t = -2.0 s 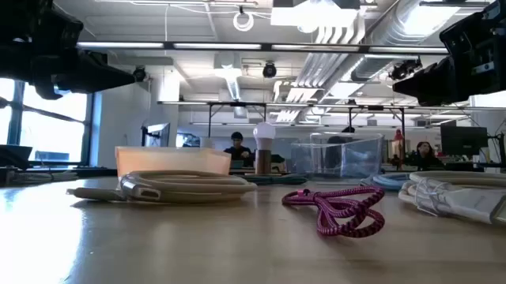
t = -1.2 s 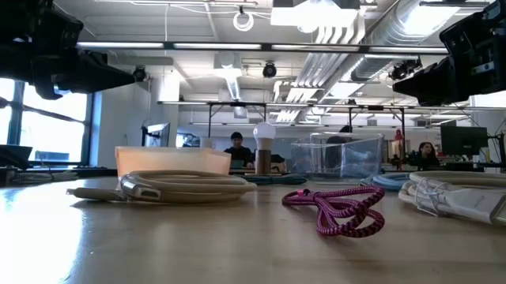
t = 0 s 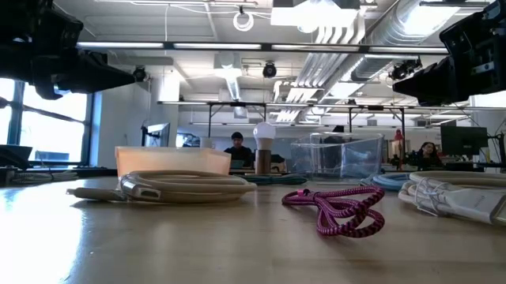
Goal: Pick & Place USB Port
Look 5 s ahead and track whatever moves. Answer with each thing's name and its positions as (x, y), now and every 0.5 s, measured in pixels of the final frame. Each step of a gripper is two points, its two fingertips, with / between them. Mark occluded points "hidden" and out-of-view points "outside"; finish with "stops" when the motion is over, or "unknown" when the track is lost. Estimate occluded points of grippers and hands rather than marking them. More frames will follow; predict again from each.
robot's left gripper: (132, 82)/(132, 82) (132, 82)/(132, 82) (132, 82)/(132, 82) (133, 76)/(133, 76) (129, 75)/(129, 75) (128, 76)/(128, 76) (131, 81)/(131, 81) (132, 82)/(132, 82) (128, 78)/(128, 78) (130, 91)/(130, 91) (130, 93)/(130, 93)
robot's right gripper: (394, 90)/(394, 90) (394, 90)/(394, 90) (394, 90)/(394, 90) (395, 90)/(394, 90) (389, 56)/(389, 57) (368, 28)/(368, 28) (390, 63)/(390, 63) (409, 82)/(406, 84) (418, 85)/(413, 89) (397, 87)/(393, 90) (439, 112)/(430, 119)

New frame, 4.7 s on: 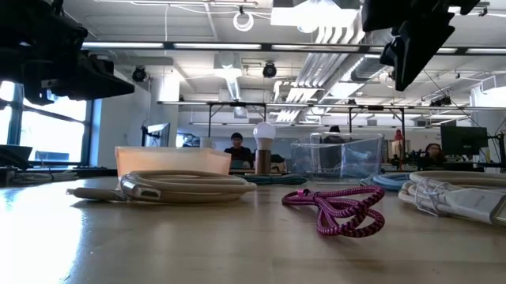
coiled light blue cable: (411, 181) (411, 181) (411, 181) (411, 181) (411, 181) (411, 181) (411, 181) (412, 179) (412, 181) (420, 170) (413, 129)
robot's right gripper: (408, 87)/(402, 93) (433, 135)/(425, 140) (399, 136)/(398, 138) (419, 137)/(417, 140) (424, 149)/(416, 149) (431, 177)/(423, 176) (422, 180)/(416, 179) (426, 196)/(419, 194) (421, 202)/(419, 202) (456, 191)/(454, 192) (413, 120)/(411, 120)

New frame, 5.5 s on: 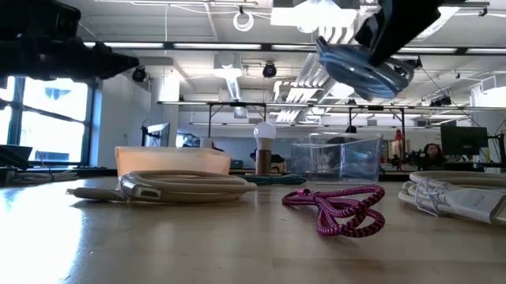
coiled light blue cable: (365, 69) (284, 16) (228, 6) (209, 0) (214, 1) (214, 4) (213, 6) (213, 11) (211, 26) (216, 37) (211, 59)
robot's left gripper: (138, 61)/(128, 61) (133, 30)/(112, 24) (136, 15)/(109, 5) (166, 15)/(137, 3) outside (198, 3)/outside (203, 9)/outside (201, 10)/(195, 8) (205, 28)/(200, 26) (204, 33)/(199, 32) (197, 74)/(195, 75)
robot's right gripper: (369, 65)/(367, 67) outside outside outside outside outside outside outside (219, 8)/(212, 21) (230, 36)/(219, 51) (278, 65)/(281, 65)

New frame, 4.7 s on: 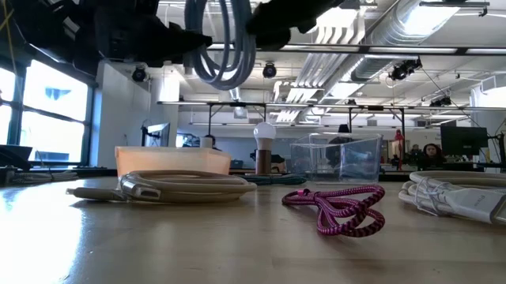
coiled light blue cable: (220, 40) (204, 72) (189, 104) (176, 129) hidden hidden hidden hidden hidden hidden hidden
robot's left gripper: (208, 36)/(203, 35) (175, 87)/(174, 90) (166, 90)/(165, 94) (170, 97)/(167, 109) (167, 89)/(165, 109) (180, 72)/(173, 83) (105, 80)/(105, 85) (77, 93)/(79, 103) (52, 123)/(57, 135) (49, 132)/(54, 146) (43, 138)/(45, 155)
robot's right gripper: (248, 49)/(239, 59) (298, 78)/(302, 73) (310, 104)/(314, 98) (310, 105)/(314, 100) (310, 105)/(314, 100) (315, 108)/(317, 103) (314, 108)/(317, 104) (317, 106)/(317, 103) (318, 105)/(317, 102) (319, 104)/(318, 101) (323, 100)/(320, 98)

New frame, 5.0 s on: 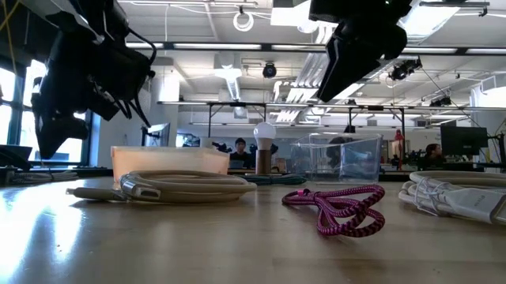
robot's left gripper: (43, 138)/(45, 155) (38, 149)/(42, 165) (38, 151)/(41, 164) (43, 149)/(42, 155) (31, 137)/(31, 137) (37, 144)/(37, 144) (28, 149)/(28, 149) (26, 151)/(26, 151) (26, 154)/(26, 154) (28, 160)/(28, 160) (22, 185)/(22, 185)
robot's right gripper: (323, 100)/(320, 98) (333, 94)/(326, 92) (348, 87)/(337, 87) (348, 86)/(337, 85) (345, 85)/(335, 84) (345, 84)/(335, 84) (346, 85)/(337, 85) (352, 81)/(341, 82) (352, 81)/(341, 82) (356, 79)/(344, 81) (360, 77)/(347, 78)

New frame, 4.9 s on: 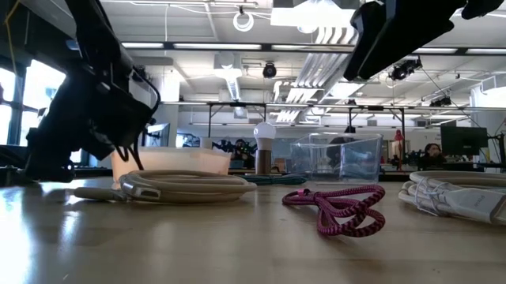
small grey-white cable bundle: (43, 177) (43, 177) (136, 174) hidden hidden hidden hidden hidden hidden hidden hidden
coiled white HDMI cable: (174, 187) (174, 187) (174, 187) (212, 201) stops
robot's left gripper: (16, 185)/(16, 185) (29, 186)/(29, 186) (148, 194)/(148, 194) (173, 191)/(173, 191) (164, 191)/(164, 191) (161, 188)/(157, 187) (150, 170)/(143, 171) (149, 170)/(138, 171) (154, 169)/(132, 171) (169, 163)/(150, 166) (167, 180)/(148, 182)
robot's right gripper: (361, 77)/(347, 79) (359, 77)/(346, 78) (359, 77)/(346, 78) (361, 77)/(347, 78) (360, 76)/(347, 78) (361, 76)/(347, 78) (362, 76)/(348, 79) (361, 77)/(348, 79) (355, 80)/(344, 81) (338, 83)/(332, 86) (326, 80)/(323, 84)

